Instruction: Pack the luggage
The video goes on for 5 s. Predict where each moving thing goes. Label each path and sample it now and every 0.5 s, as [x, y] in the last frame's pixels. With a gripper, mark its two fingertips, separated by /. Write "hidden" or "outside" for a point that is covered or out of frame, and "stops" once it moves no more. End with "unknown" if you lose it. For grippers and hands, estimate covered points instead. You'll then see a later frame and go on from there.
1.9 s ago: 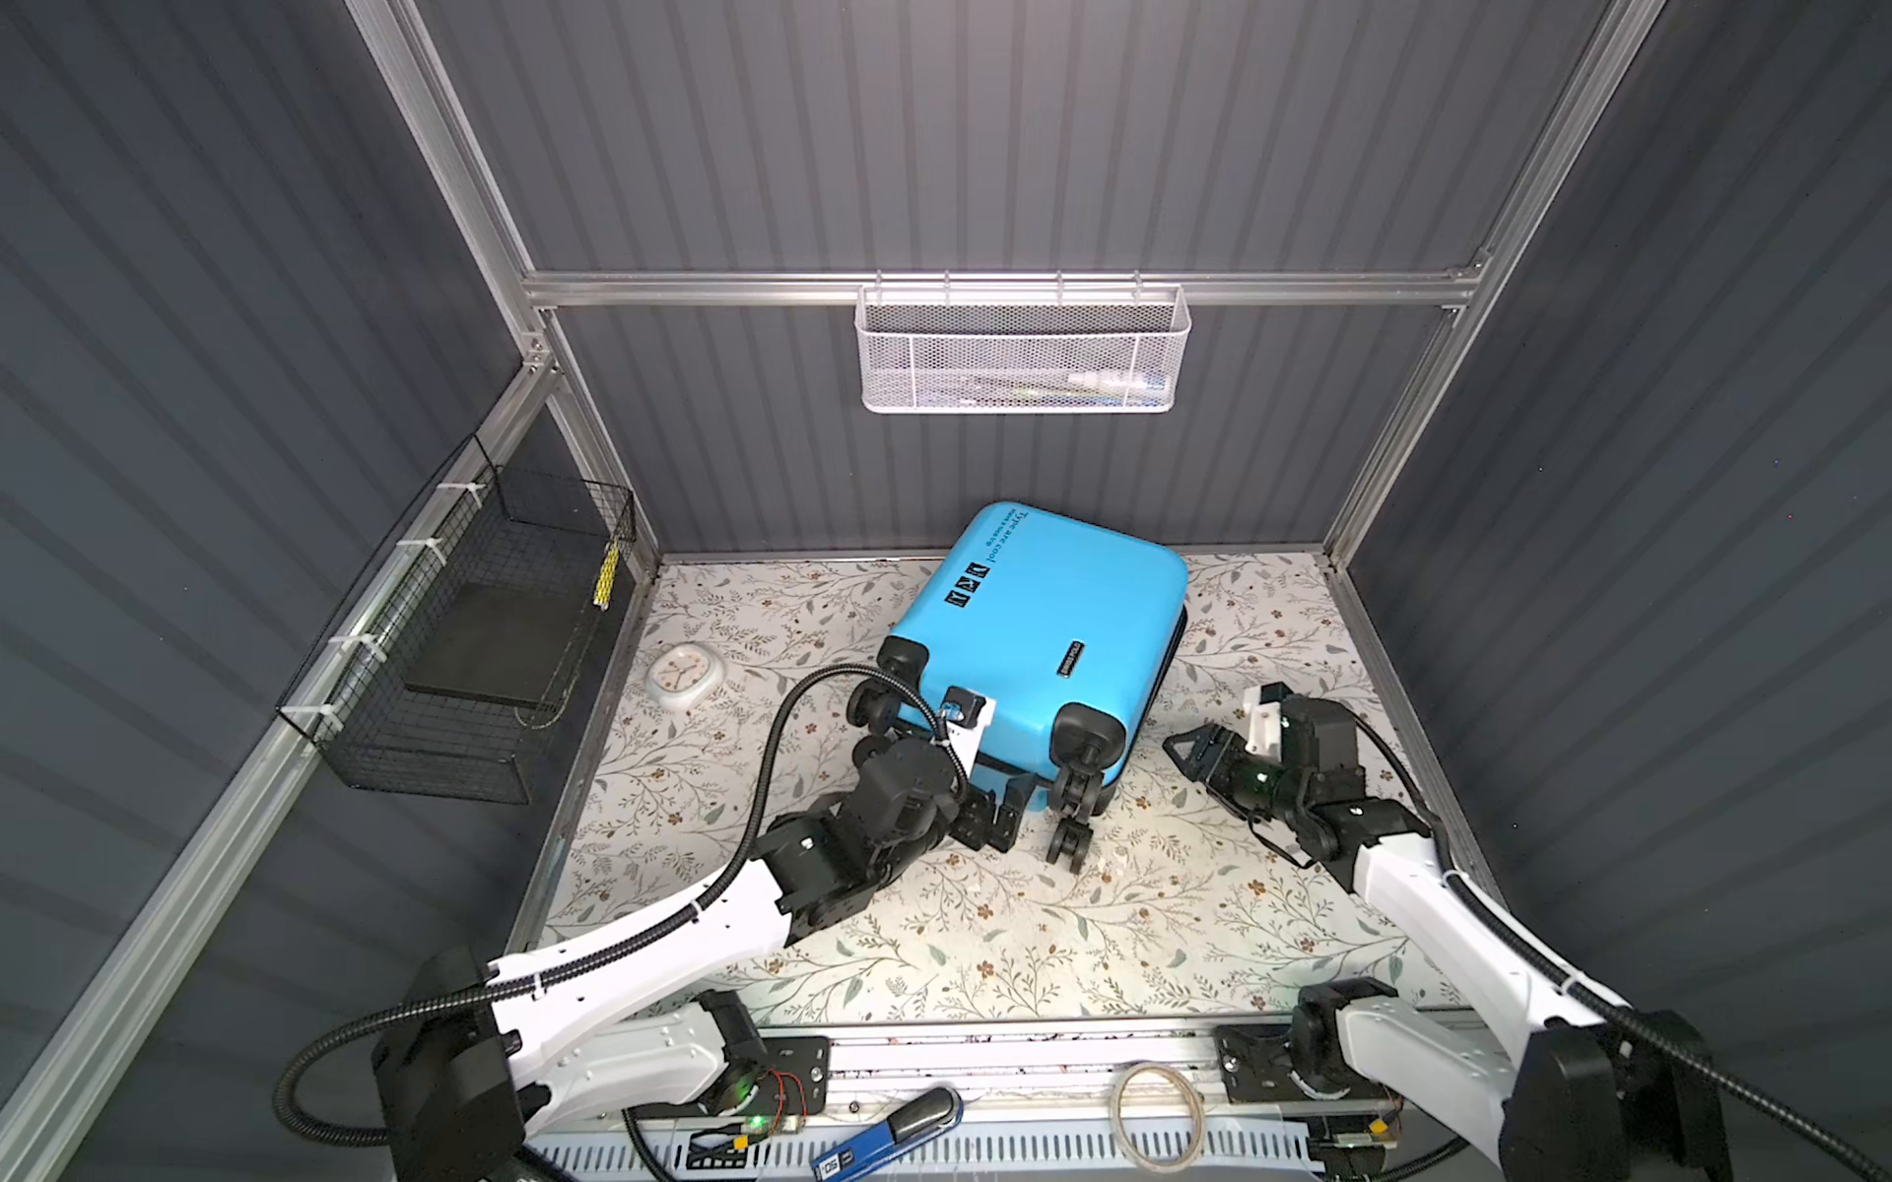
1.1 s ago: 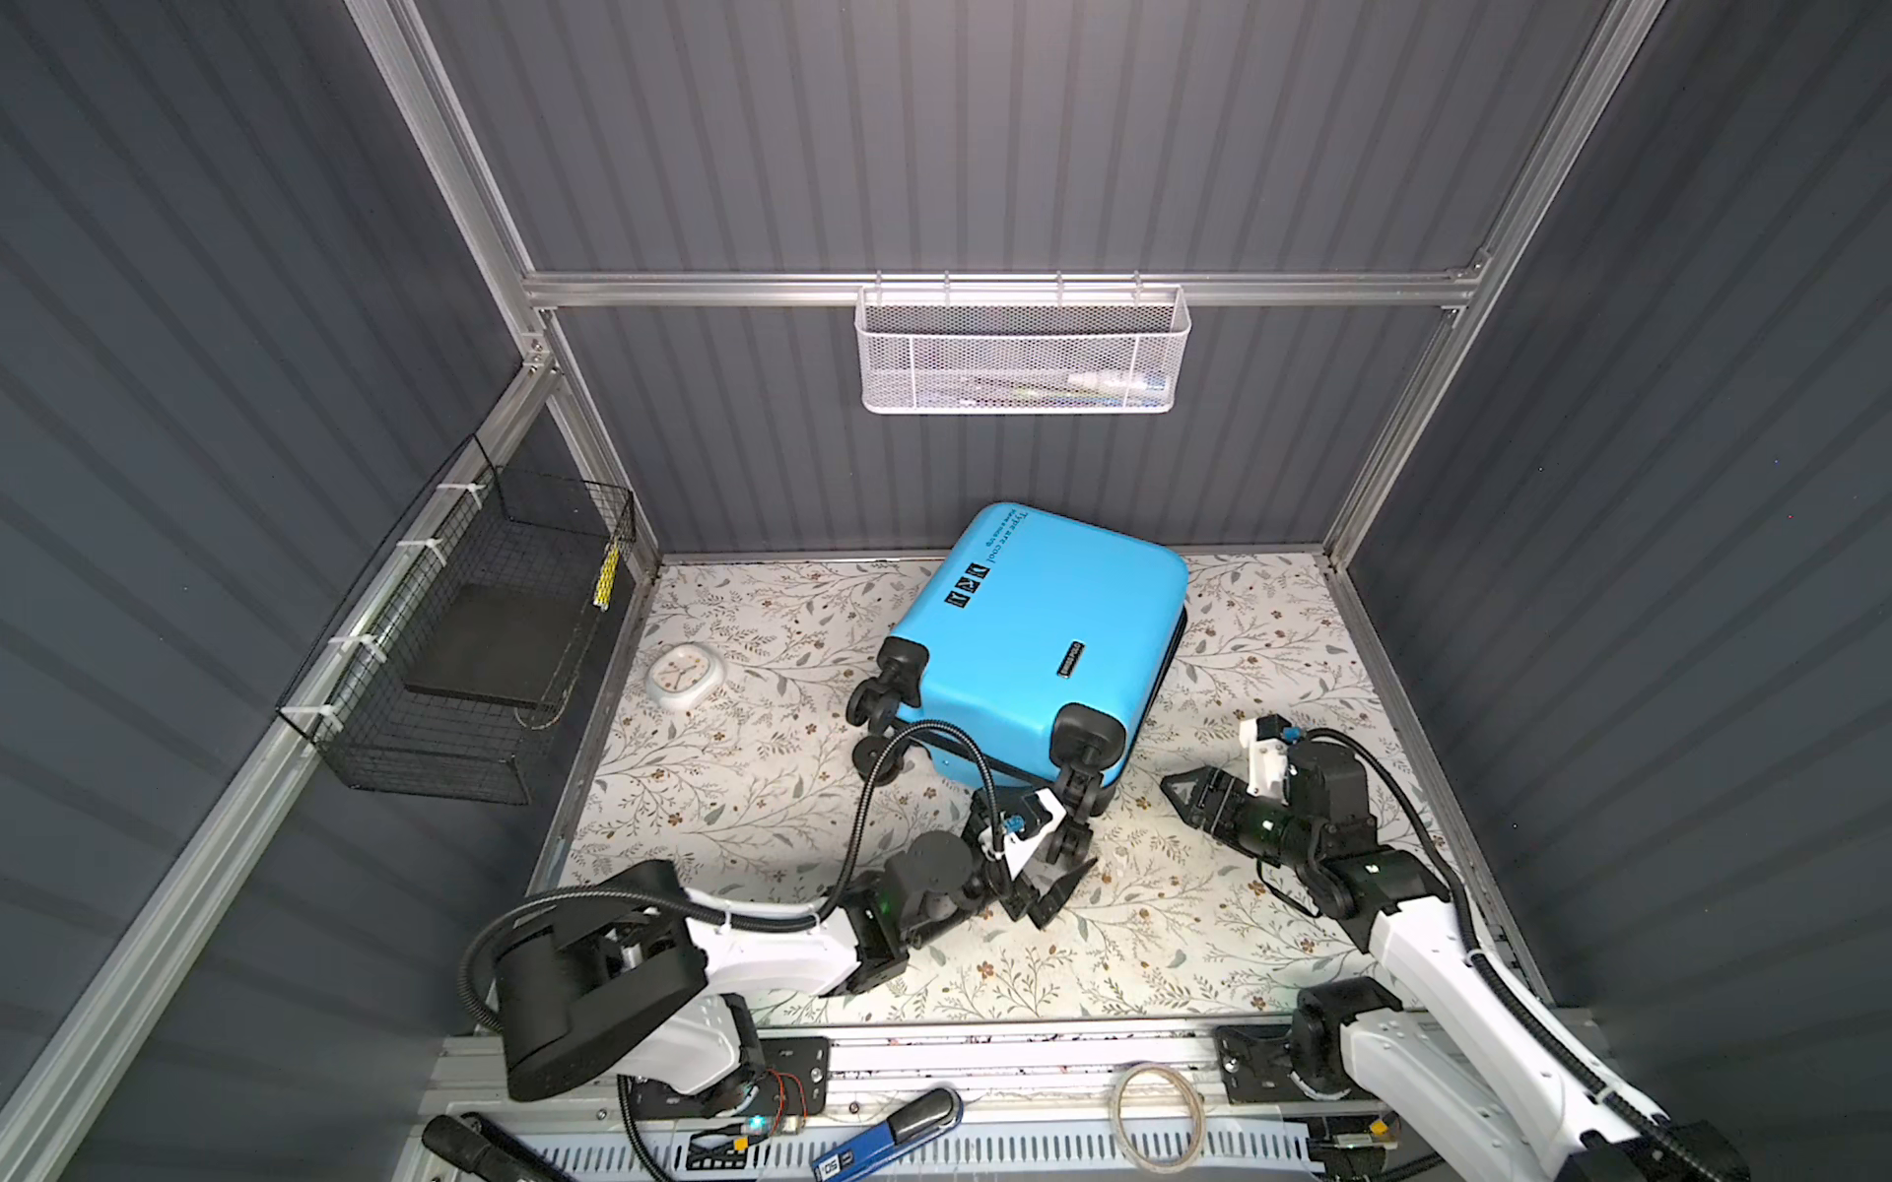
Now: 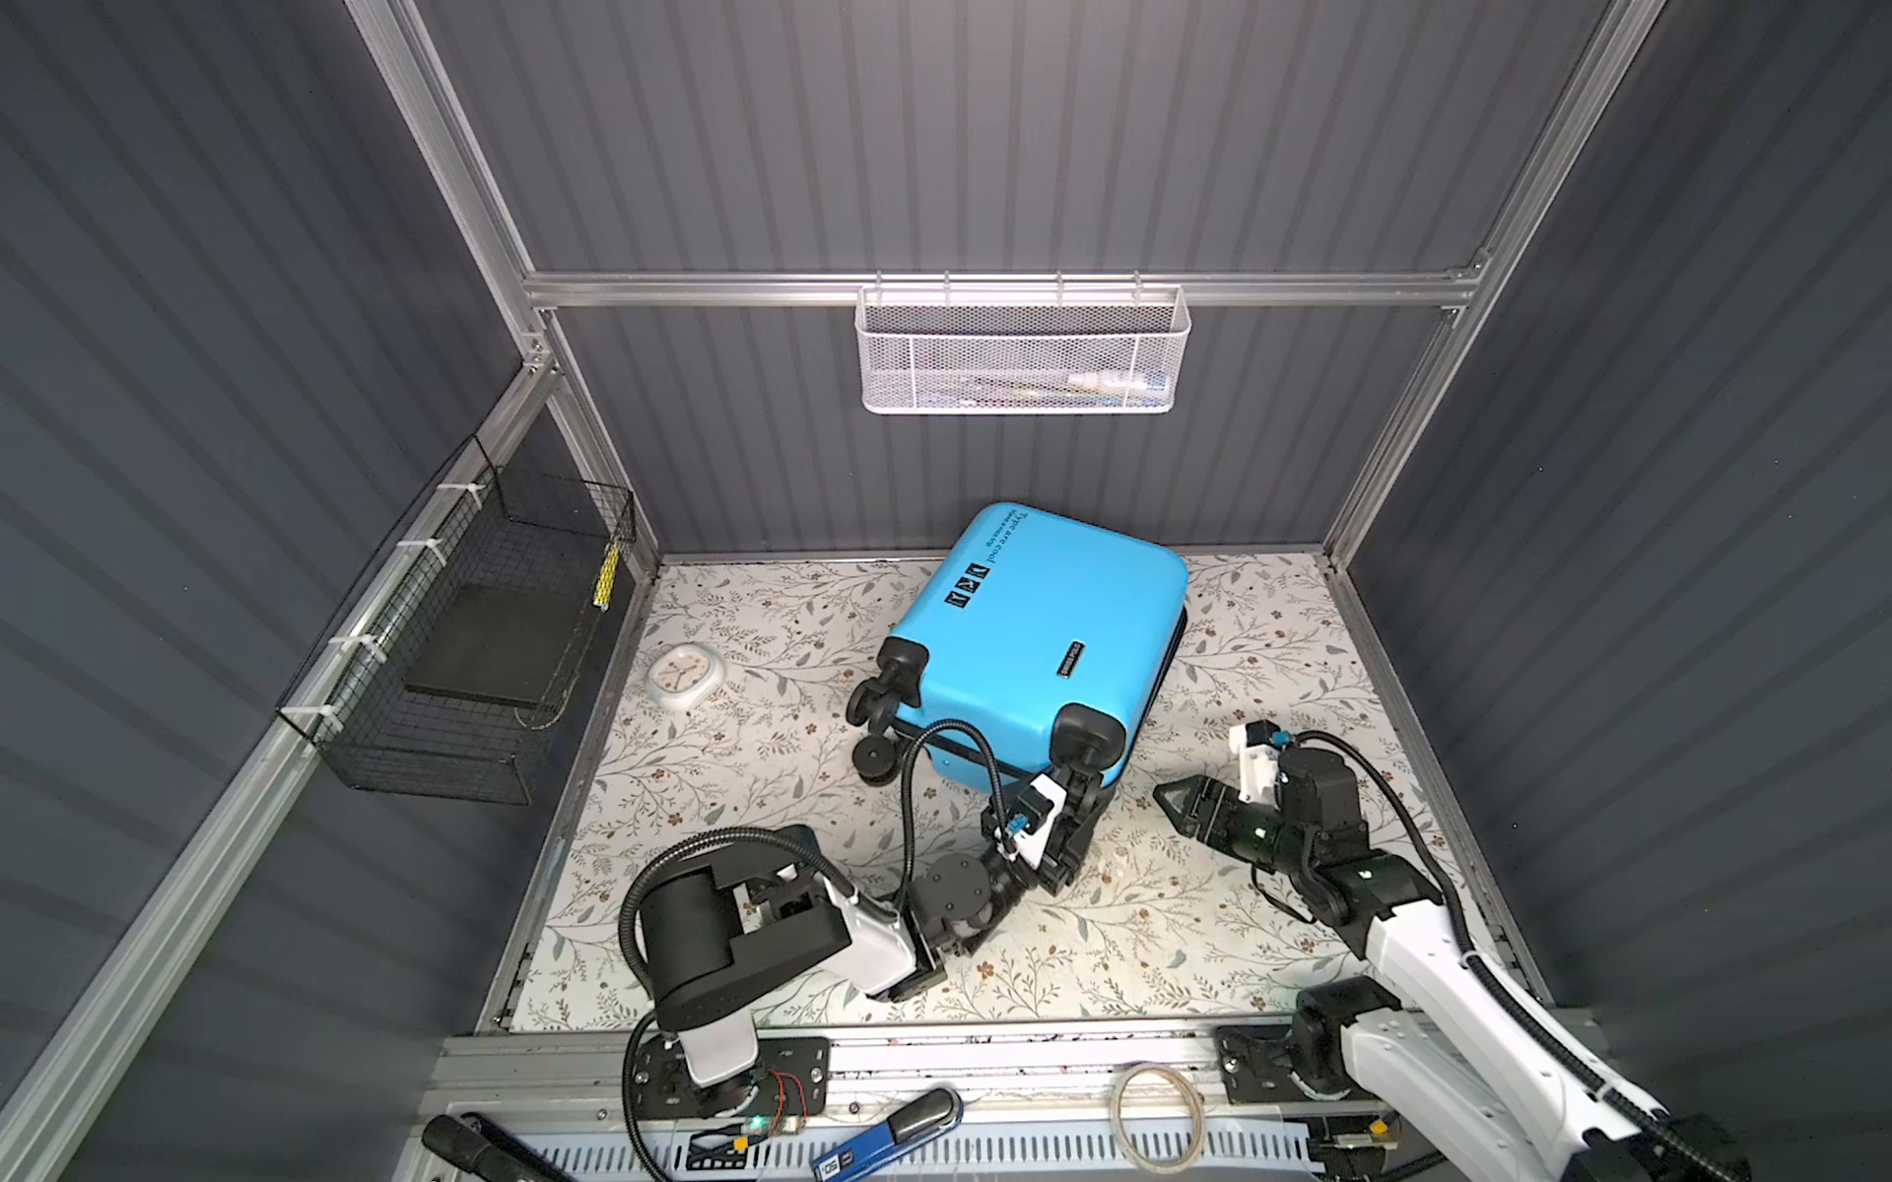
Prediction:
robot's left gripper: [1054, 770]/[1101, 806] [1061, 771]/[1093, 795] [1066, 768]/[1098, 792] [1071, 764]/[1103, 788] [1072, 763]/[1104, 787] [1073, 763]/[1104, 786] [1072, 763]/[1104, 786] [1071, 763]/[1104, 786] [1072, 763]/[1104, 786] [1080, 769]/[1111, 794] [1095, 761]/[1127, 784]
robot's right gripper: [1156, 787]/[1189, 801] [1156, 786]/[1189, 800] [1133, 807]/[1164, 812] [1097, 819]/[1121, 813] [1084, 808]/[1107, 802] [1071, 808]/[1094, 803] [1074, 794]/[1097, 792] [1076, 794]/[1086, 794] [1078, 797]/[1079, 797] [1091, 802]/[1091, 802] [1099, 792]/[1100, 792]

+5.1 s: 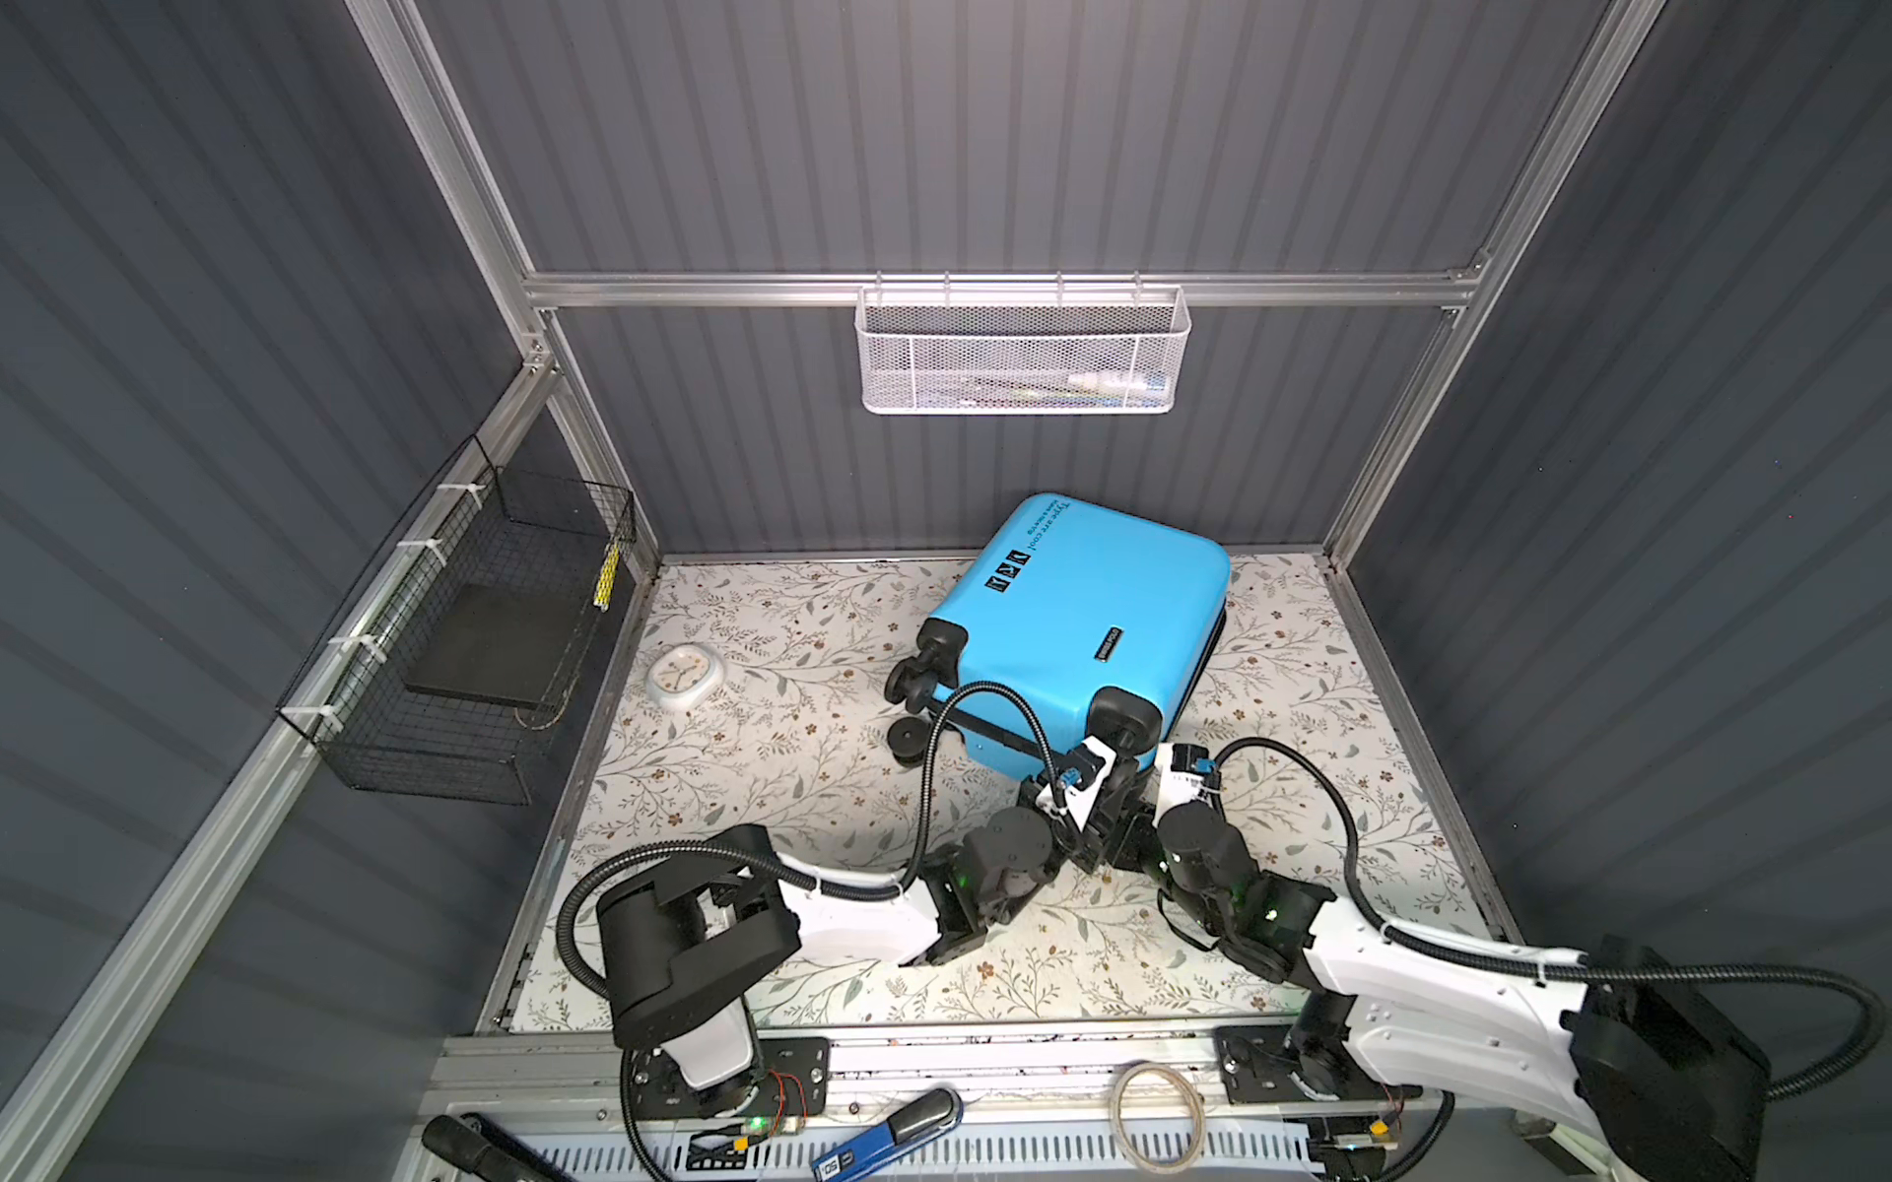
blue hard-shell suitcase: [1073, 644] [1094, 641] [1103, 641] [1121, 641] [1133, 642] stops
robot's left gripper: [1099, 759]/[1130, 783] [1114, 759]/[1145, 783] [1123, 757]/[1154, 781] [1137, 759]/[1167, 785] [1140, 762]/[1169, 788] [1142, 766]/[1170, 792] [1117, 771]/[1145, 797] [1105, 774]/[1107, 775] [1061, 760]/[1075, 769] [950, 685]/[1030, 712] [940, 637]/[1009, 642]
robot's right gripper: [1106, 793]/[1106, 793] [1137, 786]/[1138, 786] [1159, 784]/[1159, 784] [1174, 788]/[1175, 788] [1204, 769]/[1204, 769] [1251, 730]/[1251, 731] [1271, 709]/[1272, 709] [1306, 687]/[1322, 713] [1344, 663]/[1369, 703] [1342, 527]/[1362, 569] [1274, 519]/[1285, 547]

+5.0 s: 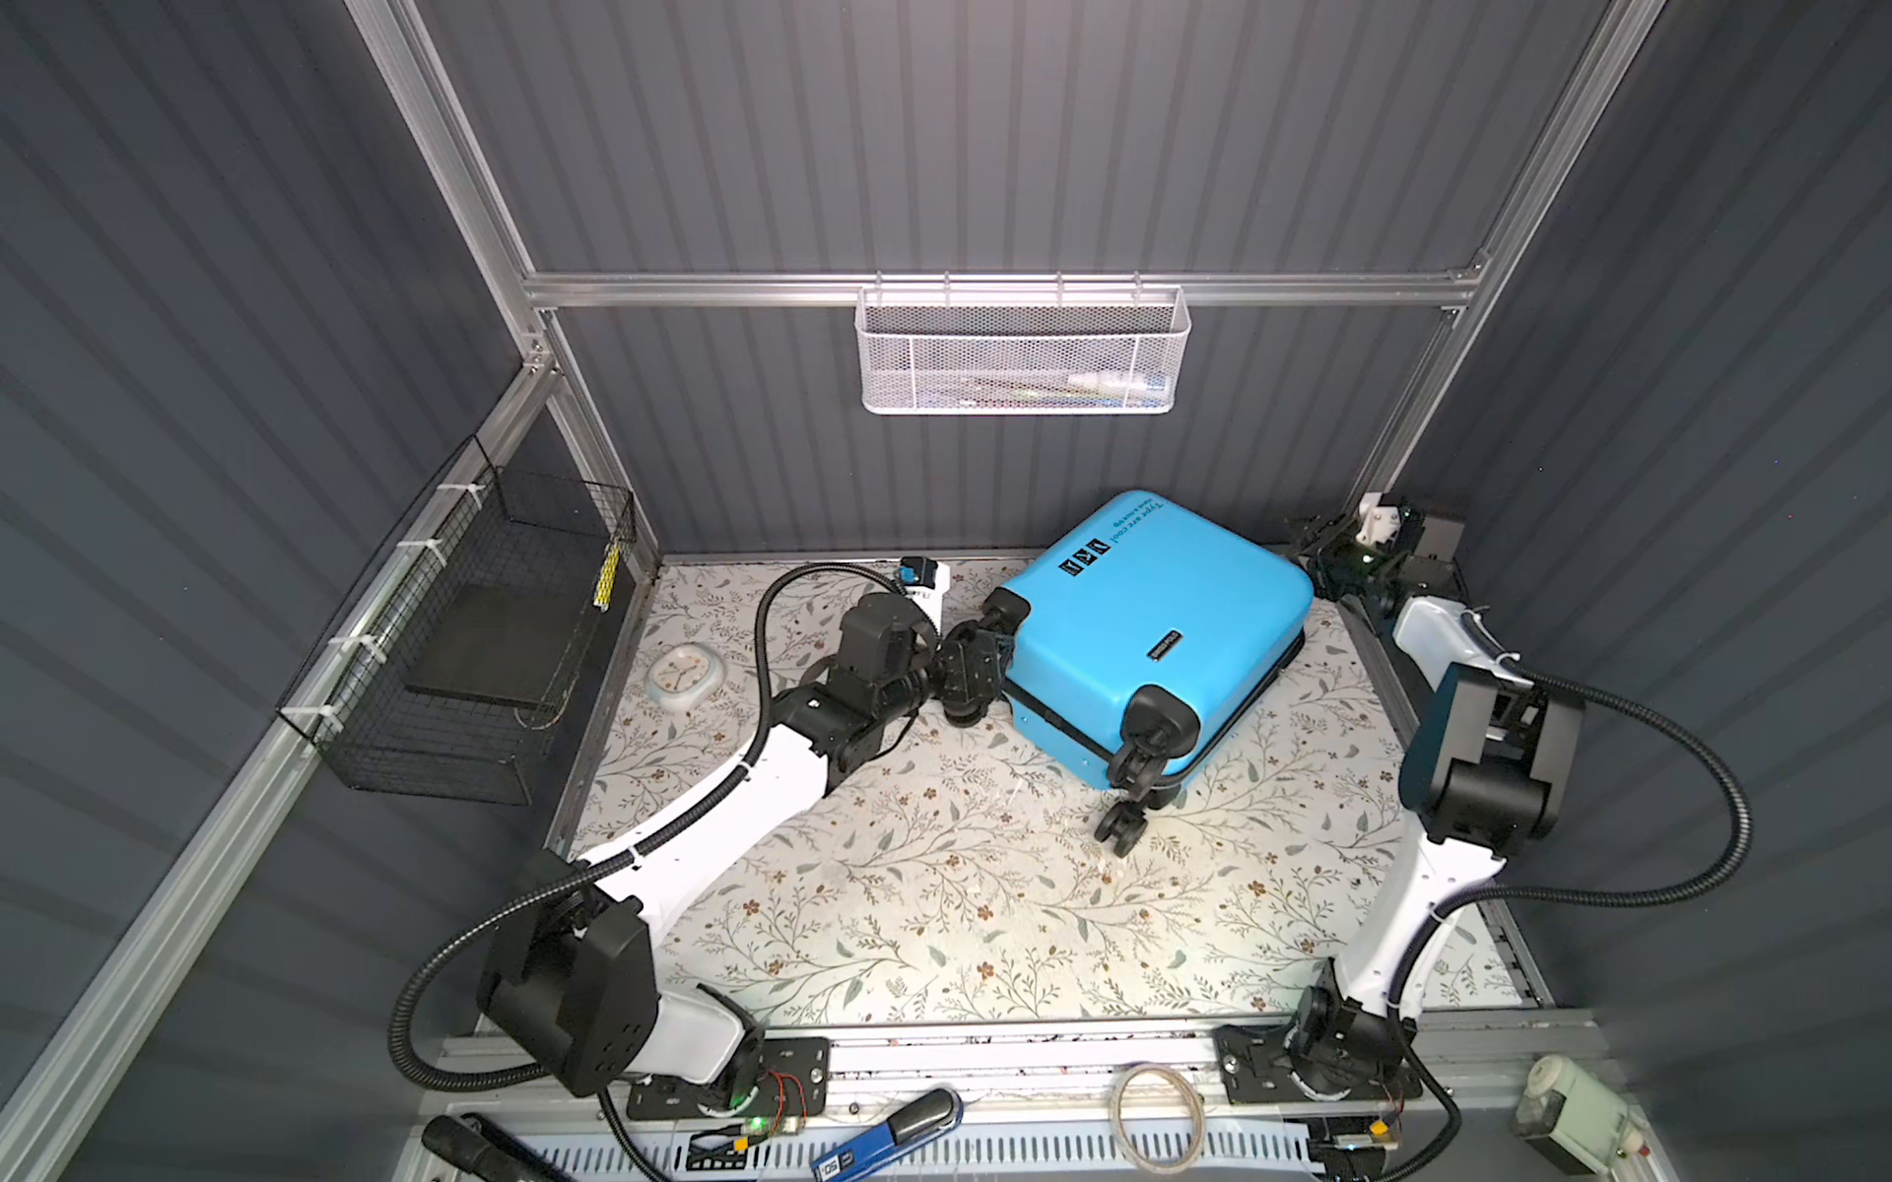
blue hard-shell suitcase: [1141, 644] [1015, 687] [920, 716] [890, 721] [910, 717] [961, 708] [1011, 698] [1032, 694] stops
robot's left gripper: [940, 637]/[1009, 642] [918, 594]/[981, 586] [869, 548]/[932, 539] [755, 563]/[829, 545] [740, 619]/[813, 599] [780, 618]/[848, 597] [935, 557]/[995, 548] [880, 550]/[952, 546] [968, 736]/[1032, 765] [983, 816]/[1041, 853] [1026, 824]/[1059, 847]
robot's right gripper: [1274, 519]/[1285, 547] [1181, 623]/[1191, 638] [1153, 670]/[1178, 693] [1136, 662]/[1158, 689] [1136, 661]/[1158, 687] [1167, 660]/[1188, 688] [1174, 670]/[1197, 699] [1238, 599]/[1261, 634] [1233, 558]/[1250, 592] [1209, 565]/[1225, 598] [1201, 569]/[1215, 601]

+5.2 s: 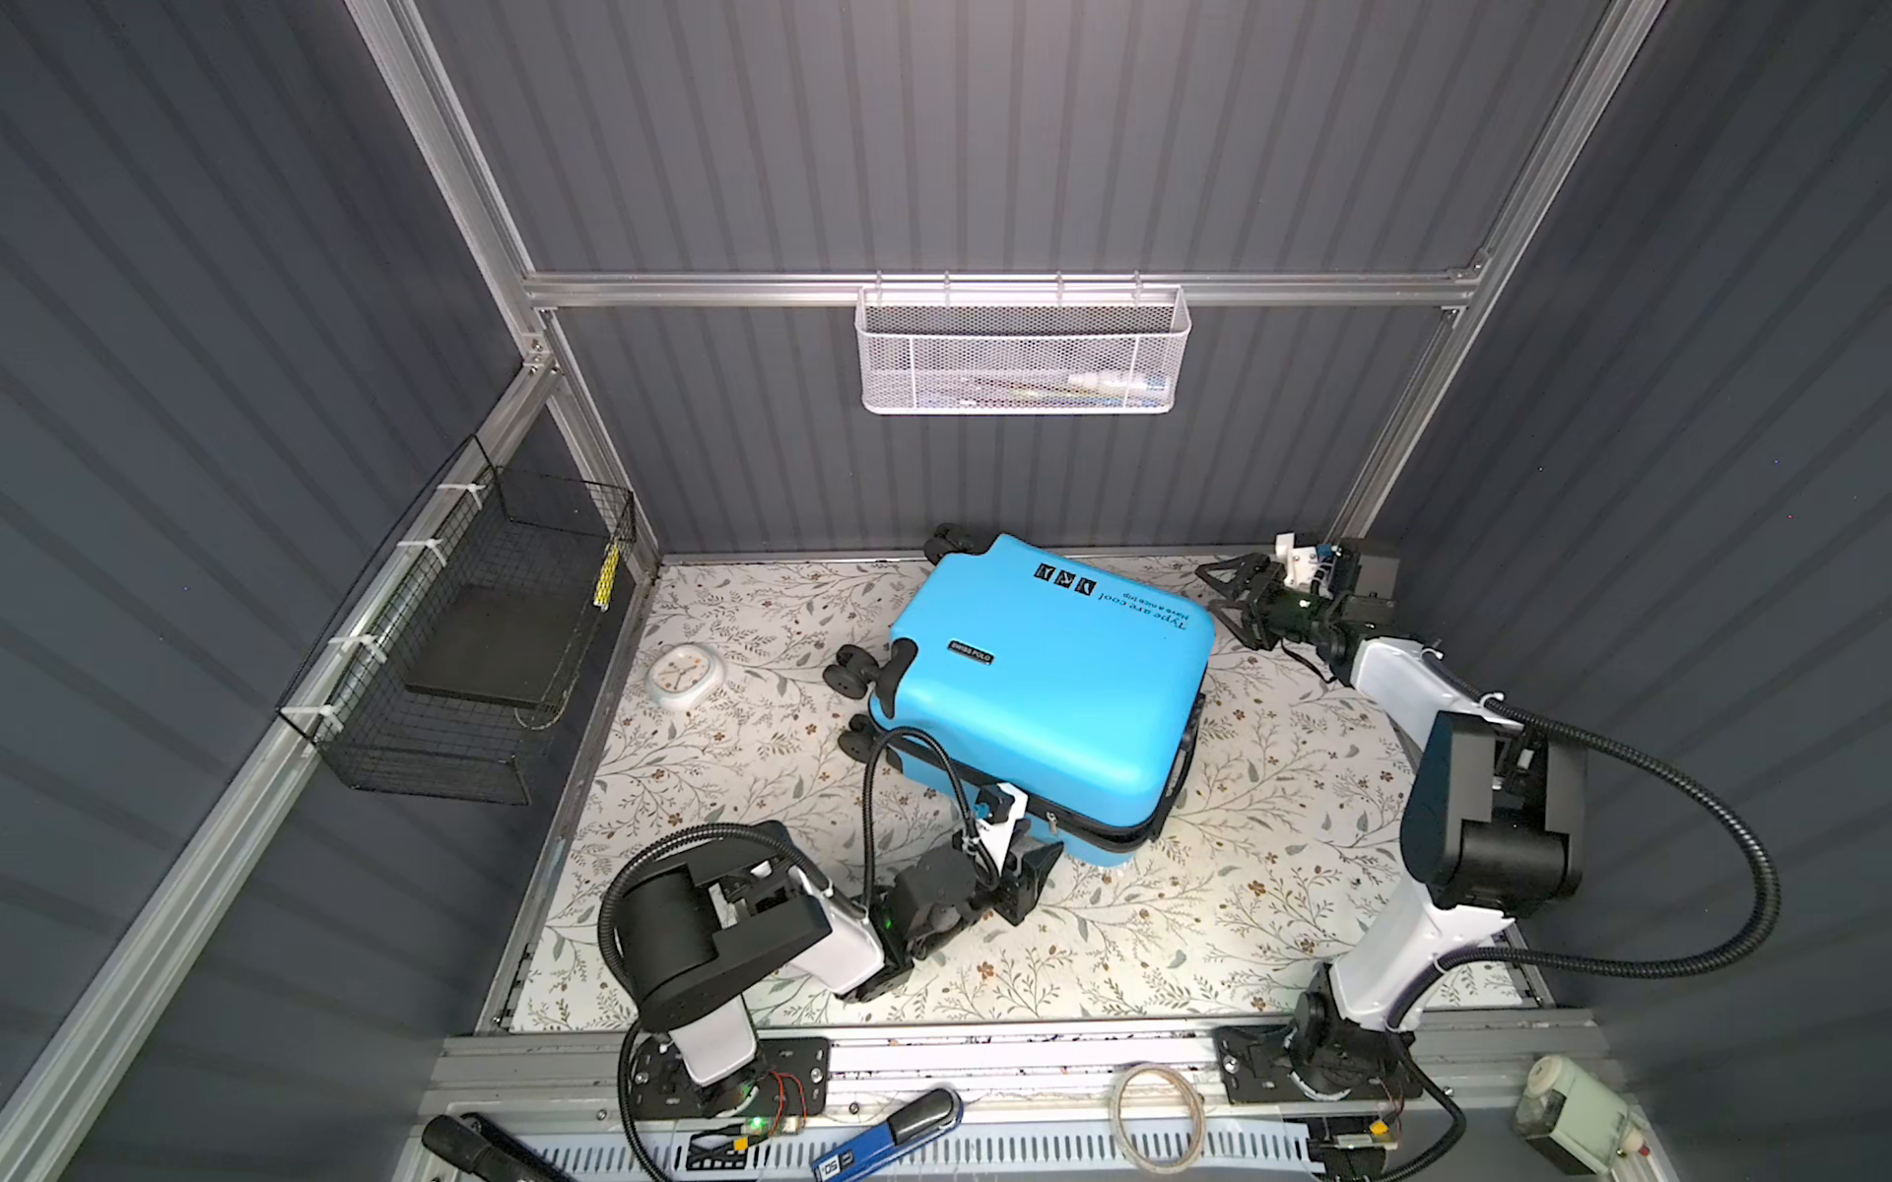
robot's left gripper: [1029, 824]/[1060, 845] [1040, 820]/[1064, 837] [1052, 818]/[1068, 830] [1059, 821]/[1068, 827] [1068, 825]/[1074, 828] [1071, 827]/[1072, 828] [1078, 837]/[1079, 838] [1110, 867]/[1111, 868] [1085, 852]/[1086, 853] [1054, 819]/[1055, 820] [1054, 819]/[1055, 820]
robot's right gripper: [1196, 572]/[1209, 602] [1192, 574]/[1204, 601] [1191, 577]/[1202, 603] [1188, 577]/[1199, 603] [1188, 578]/[1199, 602] [1188, 577]/[1200, 601] [1186, 578]/[1197, 602] [1167, 584]/[1179, 608] [1265, 623]/[1276, 658] [1190, 707]/[1198, 730] [1173, 714]/[1181, 732]

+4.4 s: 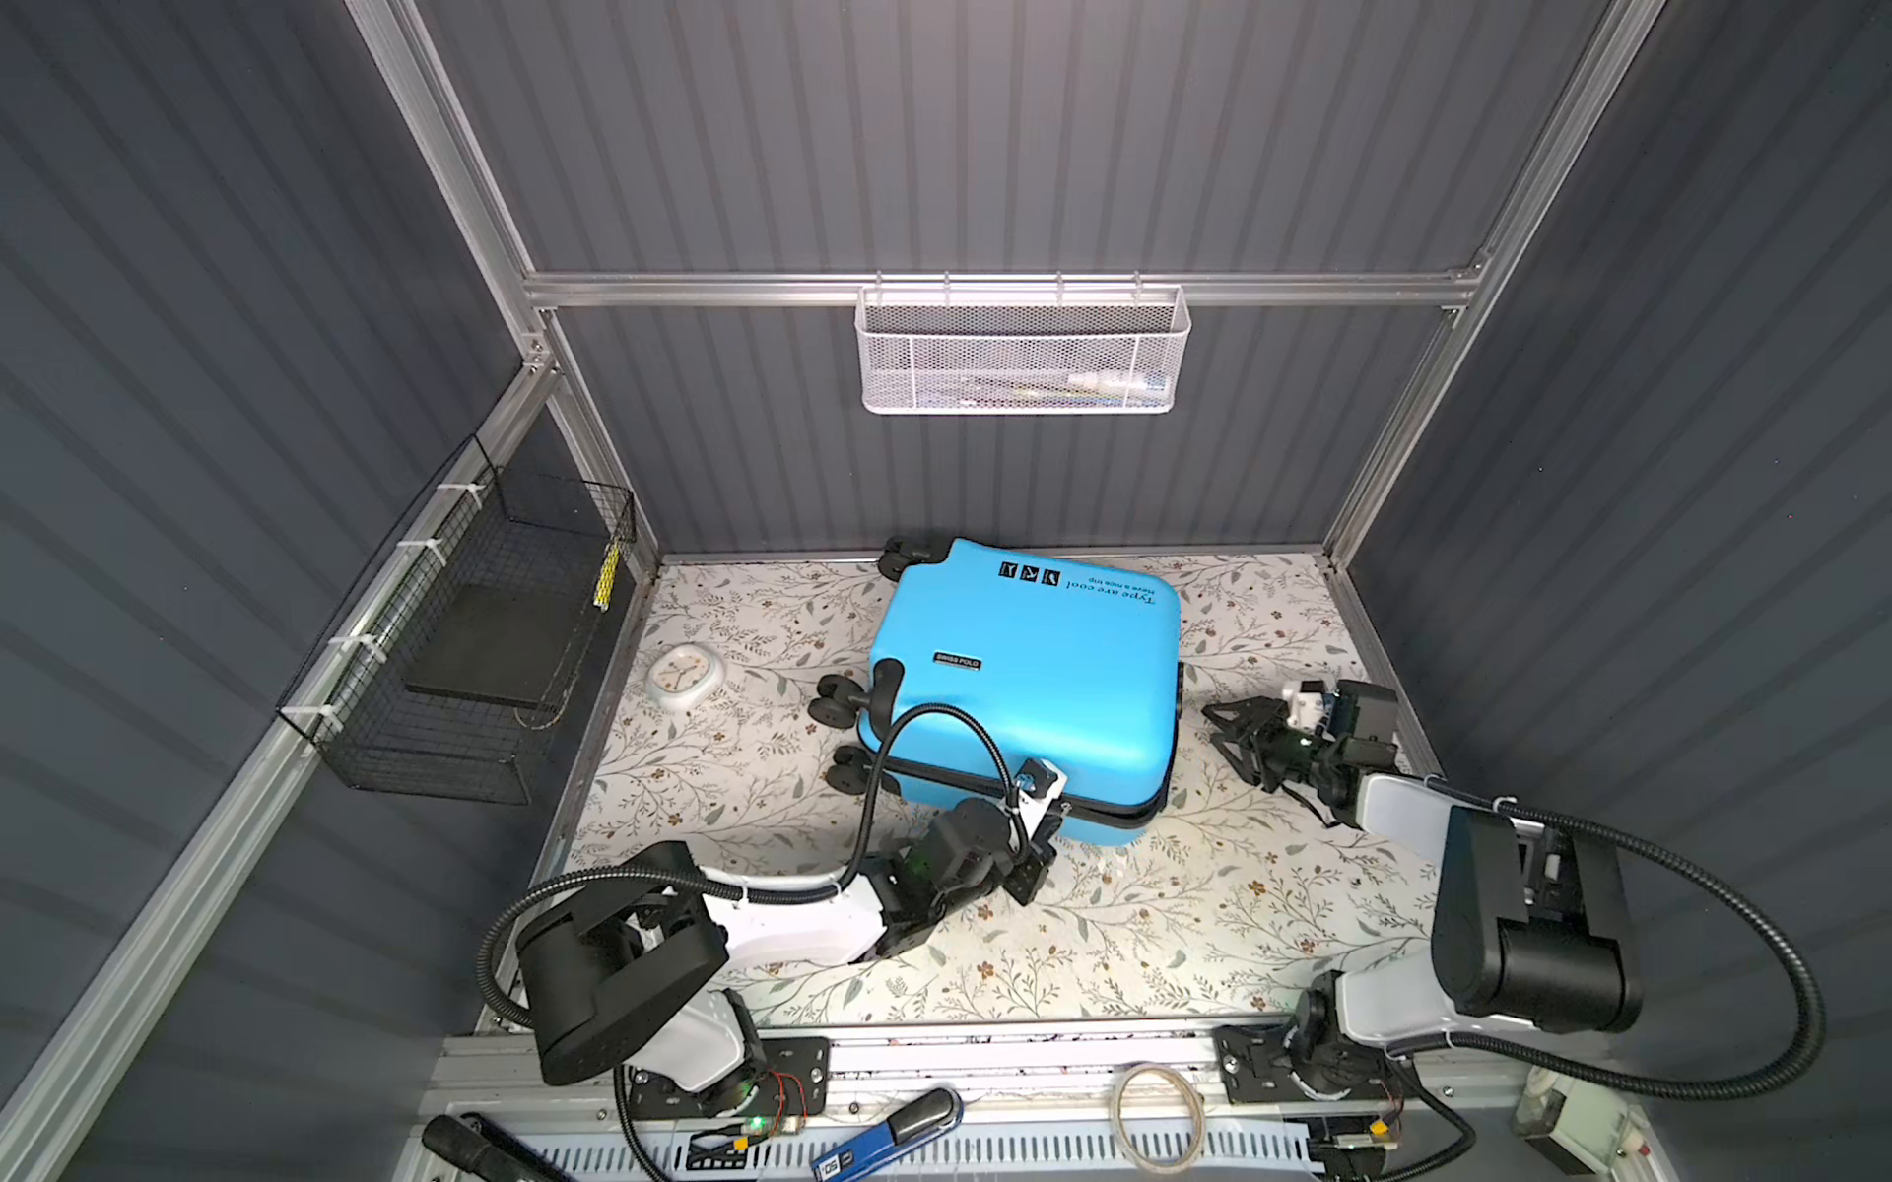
blue hard-shell suitcase: [1017, 689] [1017, 689] [1016, 688] [1014, 686] [999, 691] [980, 697] [961, 703] [966, 703] [988, 696] [1074, 647] [1101, 631]
robot's left gripper: [1055, 819]/[1056, 819] [1054, 819]/[1055, 820] [1054, 819]/[1055, 820] [1061, 820]/[1062, 821] [1089, 838]/[1090, 839] [1143, 844]/[1144, 845] [1160, 817]/[1173, 833] [994, 770]/[1058, 793] [900, 776]/[977, 771] [916, 693]/[986, 687] [929, 655]/[997, 659]
robot's right gripper: [1207, 708]/[1215, 732] [1174, 717]/[1182, 735] [1164, 711]/[1169, 720] [1162, 707]/[1166, 714] [1156, 706]/[1161, 712] [1140, 709]/[1145, 716] [1120, 719]/[1124, 726] [1123, 721]/[1127, 728] [1136, 736]/[1141, 743] [1143, 759]/[1147, 767] [1137, 763]/[1141, 771]

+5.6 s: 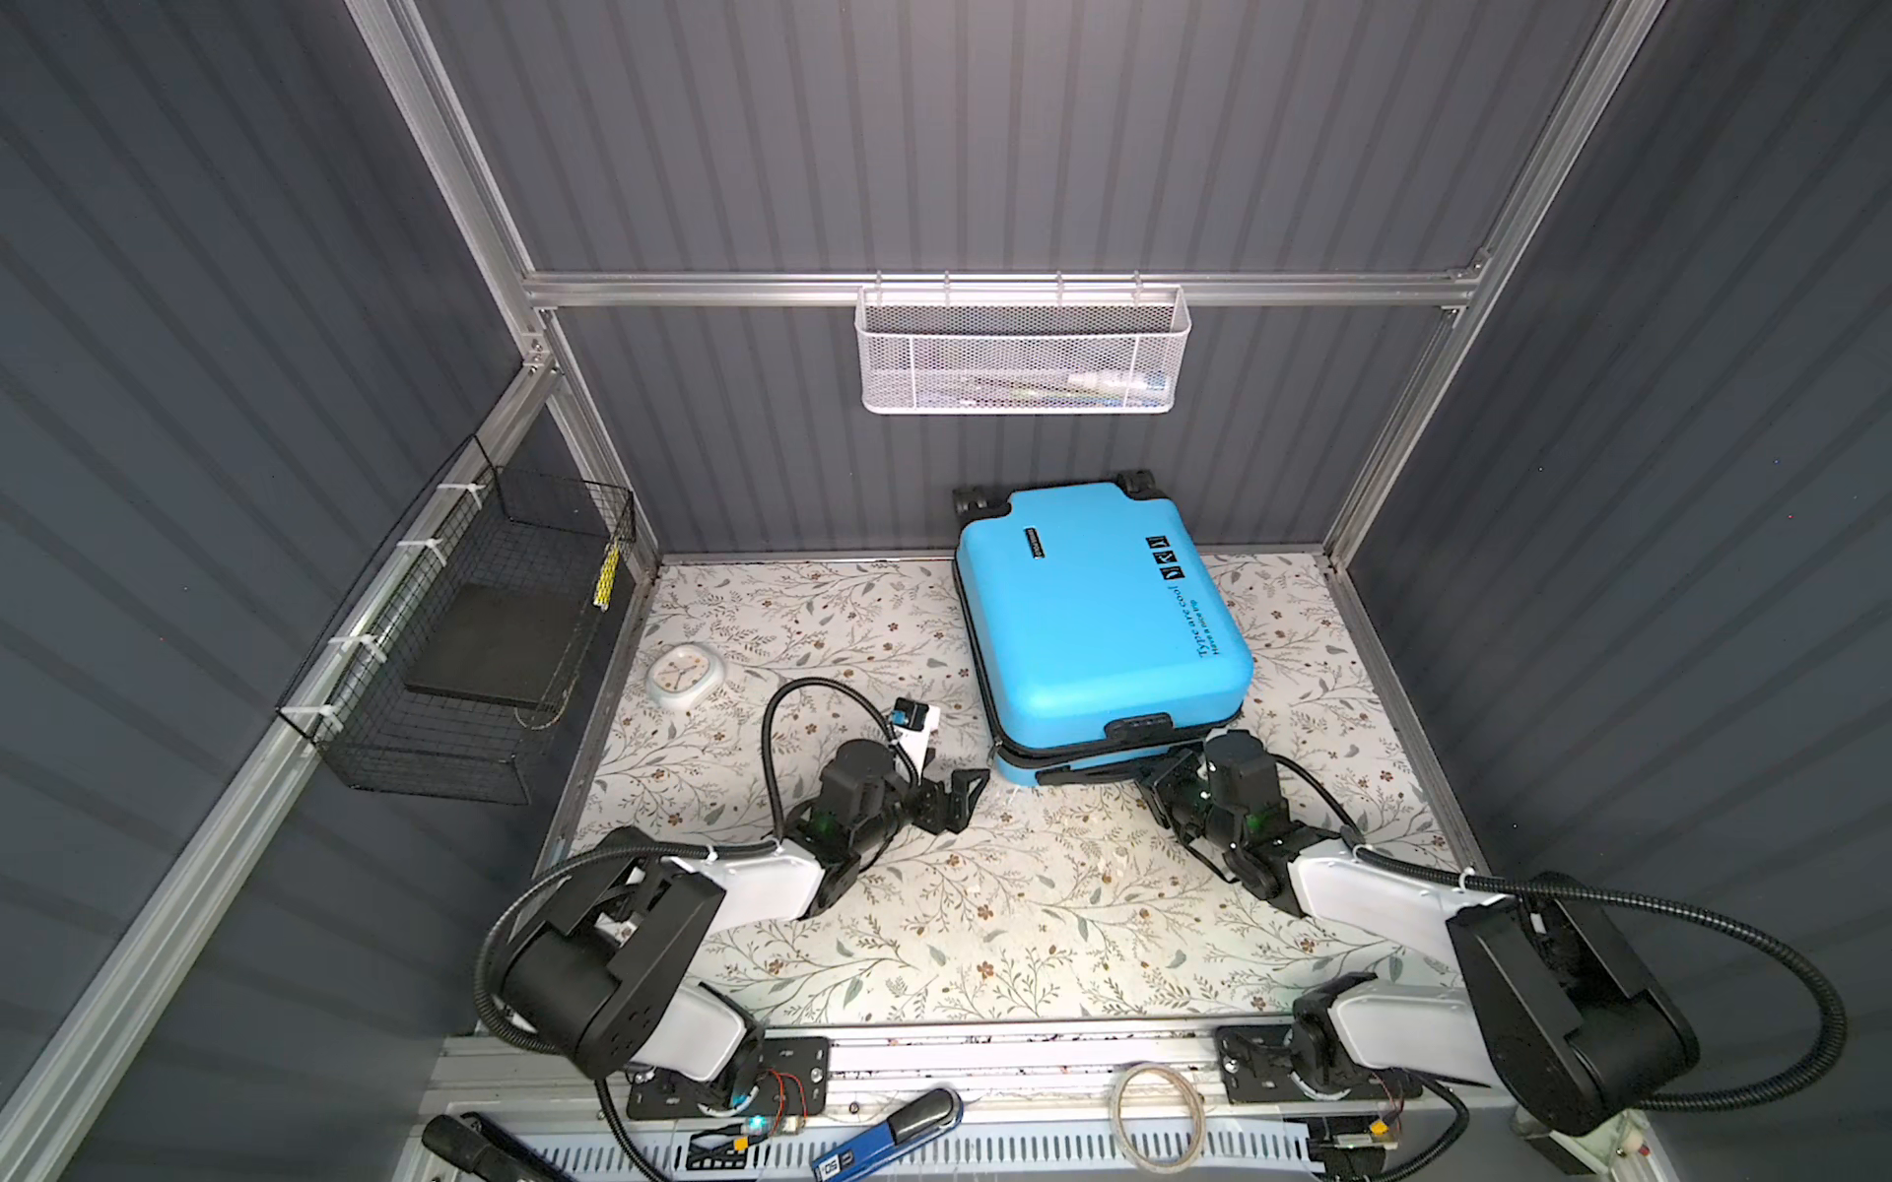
blue hard-shell suitcase: [1094, 632] [1094, 632] [1094, 632] [1094, 632] [1088, 632] [1066, 638] [1044, 646] [1038, 644] [1018, 647] [998, 658] [993, 653]
robot's left gripper: [934, 752]/[985, 772] [989, 748]/[1007, 763] [995, 749]/[1007, 760] [997, 758]/[1006, 766] [995, 764]/[998, 766] [986, 792]/[988, 794] [1008, 807]/[1009, 809] [987, 791]/[988, 793] [948, 792]/[950, 794] [911, 806]/[913, 807] [908, 796]/[910, 798]
robot's right gripper: [1130, 762]/[1135, 771] [1130, 762]/[1134, 771] [1130, 762]/[1135, 771] [1130, 762]/[1135, 771] [1130, 762]/[1135, 771] [1125, 764]/[1130, 773] [1137, 758]/[1142, 767] [1129, 755]/[1148, 781] [1234, 749]/[1252, 784] [1213, 688]/[1223, 716] [1189, 676]/[1192, 694]

